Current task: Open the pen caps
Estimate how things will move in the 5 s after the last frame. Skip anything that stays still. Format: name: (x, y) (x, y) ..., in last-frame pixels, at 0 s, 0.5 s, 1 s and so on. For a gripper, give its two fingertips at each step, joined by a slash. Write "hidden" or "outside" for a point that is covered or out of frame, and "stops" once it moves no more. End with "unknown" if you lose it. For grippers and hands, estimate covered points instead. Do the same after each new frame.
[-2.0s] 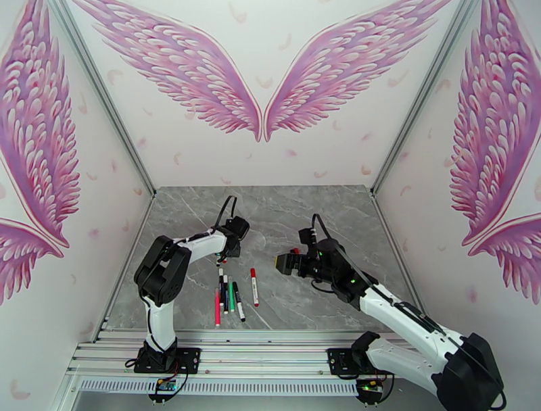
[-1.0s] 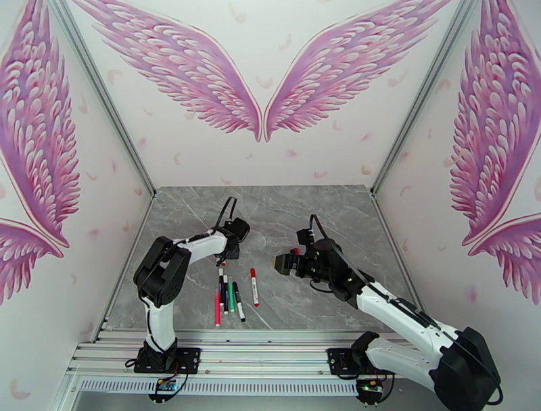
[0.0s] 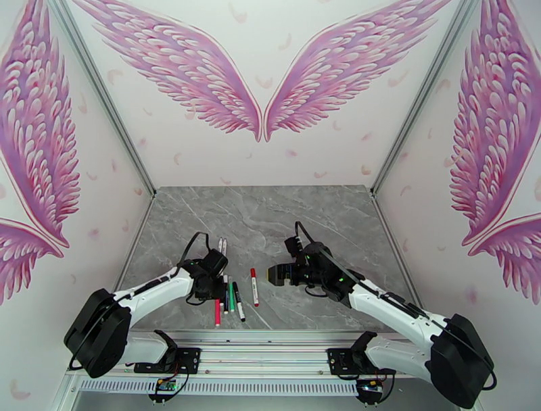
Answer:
pink highlighter: (217, 308) (218, 308) (224, 297) (229, 285) (235, 274) (259, 275) (267, 274) (268, 272) stops
translucent pink cap: hidden hidden hidden hidden (238, 257) (264, 259) hidden hidden hidden hidden hidden
left gripper: (214, 294)/(223, 295) (214, 302)/(223, 303) (221, 290)/(228, 290) (228, 279)/(233, 278) (235, 267)/(238, 266) (259, 270)/(263, 268) (267, 269)/(271, 266) (268, 273)/(273, 269) (267, 280)/(273, 277) (269, 280)/(275, 277) (272, 281)/(277, 277)
right gripper: (267, 274)/(273, 277) (266, 274)/(272, 277) (266, 267)/(272, 269) (266, 259)/(272, 262) (265, 252)/(271, 255) (266, 248)/(272, 251) (266, 250)/(273, 254) (268, 251)/(273, 255) (270, 250)/(274, 254) (272, 251)/(276, 254) (275, 251)/(279, 254)

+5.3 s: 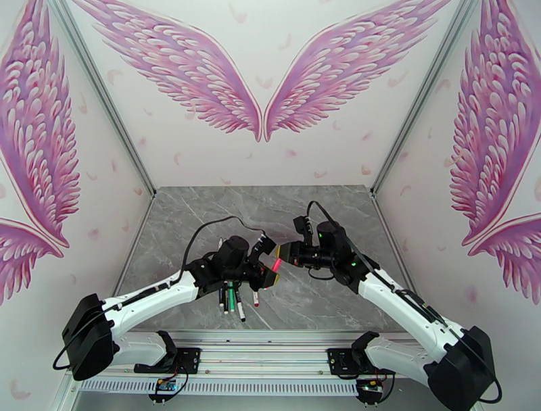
pink highlighter: (273, 272) (277, 274) (281, 275) (284, 275) (283, 276) (277, 287) (269, 271) (266, 265) (266, 265) (264, 265) (258, 263)
left gripper: (273, 281)/(278, 277) (276, 282)/(281, 279) (280, 284)/(285, 281) (282, 284)/(288, 282) (281, 286)/(287, 283) (274, 297)/(280, 296) (267, 282)/(273, 281) (264, 277)/(270, 276) (264, 277)/(270, 276) (263, 277)/(268, 276) (257, 273)/(262, 272)
right gripper: (276, 251)/(281, 254) (280, 252)/(285, 255) (284, 254)/(289, 256) (287, 254)/(292, 257) (290, 248)/(294, 251) (301, 235)/(305, 237) (302, 242)/(306, 244) (301, 248)/(306, 249) (299, 252)/(306, 253) stops

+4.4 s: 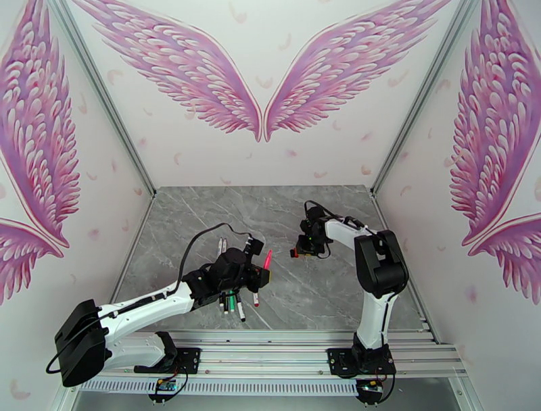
pink highlighter: (265, 266) (259, 264) (248, 259) (236, 255) (231, 255) stops
left gripper: (264, 277)/(270, 277) (258, 274)/(263, 273) (246, 267)/(251, 266) (233, 260)/(238, 260) (228, 260)/(233, 260) (225, 260)/(233, 260) (223, 260)/(232, 260) (221, 269)/(230, 269) (217, 285)/(227, 286) (216, 289)/(225, 290) (216, 292)/(222, 292)
right gripper: (298, 255)/(306, 256) (298, 251)/(306, 253) (295, 251)/(302, 254) (288, 256)/(295, 258) (287, 258)/(294, 261) (287, 259)/(294, 262) (287, 260)/(294, 262) (284, 264)/(290, 266) (280, 268)/(287, 270) stops

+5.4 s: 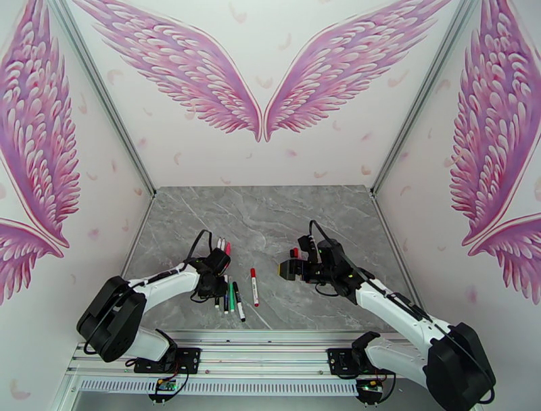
black pen with white ends: (218, 288) (219, 284) (238, 279) (257, 274) (268, 271) (267, 270) (265, 268) (265, 268) (269, 267) (270, 271) (262, 266)
white pen cap: hidden (221, 267) (241, 263) (262, 259) (274, 257) (273, 256) (272, 254) (271, 253) hidden hidden hidden
left gripper: (216, 292)/(221, 292) (216, 288)/(221, 287) (235, 283)/(240, 282) (253, 279)/(258, 278) (265, 277)/(269, 275) (265, 278)/(270, 275) (265, 278)/(271, 275) (267, 277)/(272, 274) (271, 276)/(276, 273) (267, 283)/(273, 281) (260, 280)/(266, 278)
right gripper: (278, 269)/(285, 271) (277, 261)/(285, 266) (274, 256)/(281, 261) (270, 251)/(278, 256) (269, 248)/(275, 253) (269, 247)/(274, 251) (268, 245)/(273, 248) (267, 244)/(272, 248) (270, 244)/(275, 246) (286, 235)/(289, 237) (296, 243)/(300, 245)

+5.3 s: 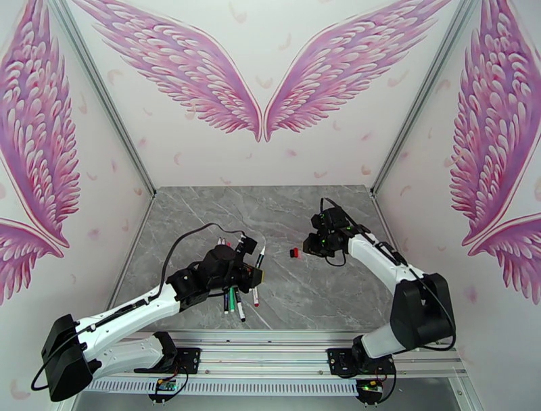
black pen with white ends: (258, 264) (254, 262) (255, 265) (255, 266) (248, 259) (240, 257) (233, 256) (231, 256) (230, 256) hidden (230, 256)
left gripper: (256, 277)/(262, 276) (253, 275)/(259, 273) (254, 276)/(260, 274) (254, 277)/(260, 276) (245, 269)/(250, 268) (237, 264)/(242, 264) (230, 261)/(235, 261) (229, 261)/(234, 261) (226, 262)/(235, 263) (223, 272)/(232, 273) (222, 293)/(231, 294)
right gripper: (303, 248)/(306, 249) (303, 251)/(308, 252) (303, 255)/(309, 256) (301, 255)/(311, 257) (302, 249)/(310, 251) (295, 251)/(303, 254) (290, 252)/(297, 256) (290, 253)/(297, 257) stops

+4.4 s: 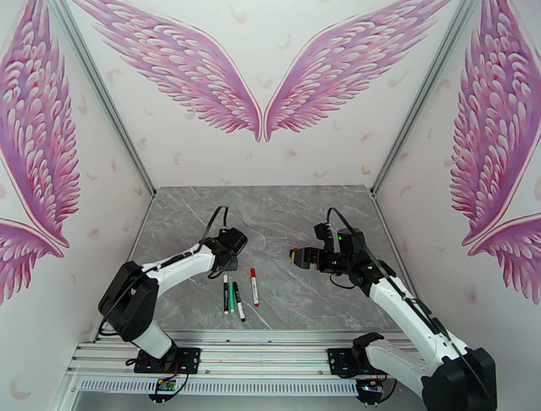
black pen with white ends: (226, 294) (226, 294) (226, 294) (225, 294) (229, 288) (249, 277) (264, 274) (267, 274) (267, 274) (266, 272) (266, 268)
left gripper: (223, 266)/(232, 267) (222, 293)/(232, 293) (221, 295)/(231, 296) (221, 296)/(228, 296) (227, 291)/(232, 291) (246, 282)/(251, 280) (261, 279)/(265, 277) (265, 279)/(269, 277) (266, 280)/(272, 277) (267, 279)/(272, 276) (269, 275)/(274, 272)
right gripper: (290, 255)/(297, 258) (290, 257)/(297, 260) (289, 257)/(296, 260) (288, 258)/(295, 261) (283, 257)/(290, 260) (273, 251)/(281, 256) (268, 250)/(275, 255) (269, 251)/(274, 255) (269, 252)/(274, 255) (267, 250)/(272, 254) (267, 246)/(271, 249)

